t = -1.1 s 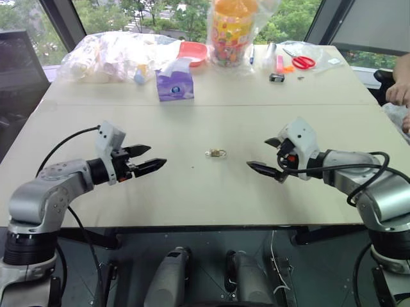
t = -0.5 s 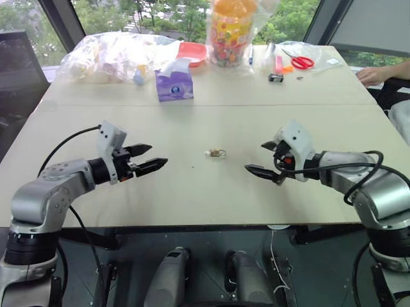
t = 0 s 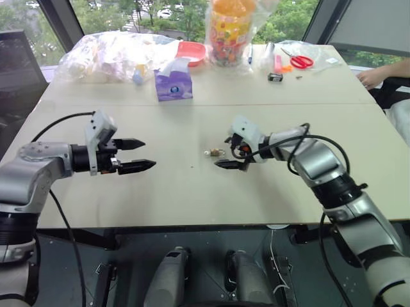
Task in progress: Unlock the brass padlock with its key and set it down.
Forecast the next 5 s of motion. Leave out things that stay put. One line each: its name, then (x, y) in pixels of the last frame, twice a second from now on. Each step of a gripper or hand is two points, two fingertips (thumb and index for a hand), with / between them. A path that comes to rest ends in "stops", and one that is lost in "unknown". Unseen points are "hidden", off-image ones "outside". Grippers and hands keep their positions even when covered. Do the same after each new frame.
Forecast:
brass padlock: (218, 153) (210, 154) (208, 142) (209, 115) (209, 111) (211, 113) (211, 117) (209, 117) (208, 116) stops
small silver key: (209, 153) (201, 154) (199, 141) (198, 115) (198, 111) (199, 113) (199, 117) (197, 118) (196, 116) hidden hidden
left gripper: (156, 163)/(145, 143) (161, 167)/(149, 149) (168, 152)/(155, 138) (187, 122)/(180, 114) (196, 113)/(193, 110) (200, 113)/(199, 112) (199, 126)/(198, 121) (201, 127)/(198, 121) (206, 118)/(203, 112) (208, 116)/(205, 113) (202, 117)/(200, 113)
right gripper: (214, 163)/(224, 141) (204, 161)/(210, 148) (204, 145)/(207, 138) (204, 120)/(206, 109) (205, 116)/(207, 104) (206, 117)/(208, 106) (207, 122)/(208, 111) (204, 122)/(206, 111) (203, 121)/(206, 111) (204, 121)/(206, 110) (217, 115)/(233, 88)
human hand: (368, 87)/(358, 81) (370, 88)/(362, 83) (405, 97)/(398, 102) (408, 103)/(403, 110) (408, 107)/(400, 113) (407, 109)/(400, 113) (407, 110)/(400, 114) stops

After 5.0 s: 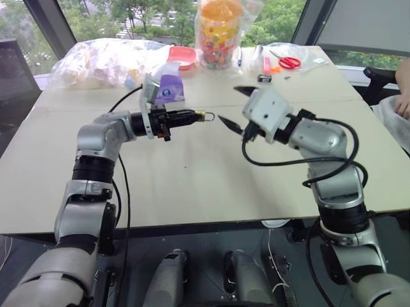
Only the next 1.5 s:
brass padlock: (204, 116) (210, 123) (217, 132) (224, 141)
left gripper: (202, 117)/(200, 113) (208, 123)/(206, 120) (216, 132)/(214, 128) (224, 140)/(221, 137)
right gripper: (217, 115)/(233, 88) (224, 125)/(239, 99) (234, 145)/(247, 122) (245, 164)/(255, 144)
human hand: (404, 111)/(397, 113) (407, 111)/(400, 115) (408, 112)/(402, 116) (409, 113)/(404, 117)

